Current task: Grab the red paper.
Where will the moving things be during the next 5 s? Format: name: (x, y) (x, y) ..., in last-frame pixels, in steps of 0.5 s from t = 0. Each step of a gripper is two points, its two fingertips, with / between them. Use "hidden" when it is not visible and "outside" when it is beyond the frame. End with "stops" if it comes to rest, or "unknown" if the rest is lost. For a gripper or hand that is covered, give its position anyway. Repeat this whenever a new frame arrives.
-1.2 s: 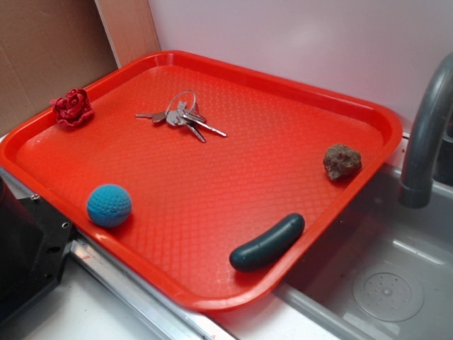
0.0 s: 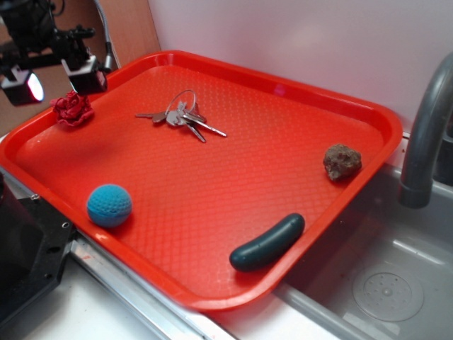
crumpled red paper: (72, 108) (74, 107) (80, 103) (96, 91) (115, 81) hidden hidden hidden (116, 79) stops
robot's right gripper: (39, 98)/(91, 89) (41, 113)/(90, 105) (61, 112)/(108, 107) (82, 105)/(127, 104) (102, 102)/(131, 102) (111, 104)/(123, 104) (109, 107)/(121, 107) (96, 88)/(124, 87) (92, 75)/(136, 71) (98, 75)/(142, 70) (105, 72)/(148, 65)

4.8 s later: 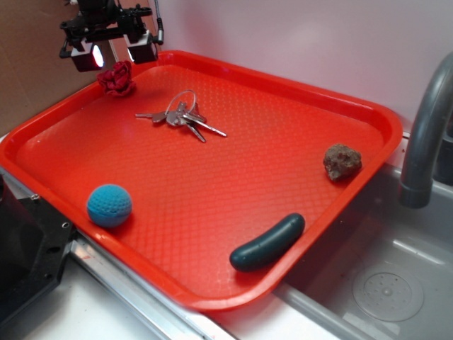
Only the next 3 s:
crumpled red paper: (116, 79) (121, 76) (126, 73) (128, 66) (117, 44) (107, 22) (96, 0)
robot's right gripper: (101, 68)/(145, 62) (109, 84)/(151, 78) (113, 79)/(153, 76) (120, 81)/(149, 80) (119, 83)/(147, 82) (107, 73)/(132, 73) outside

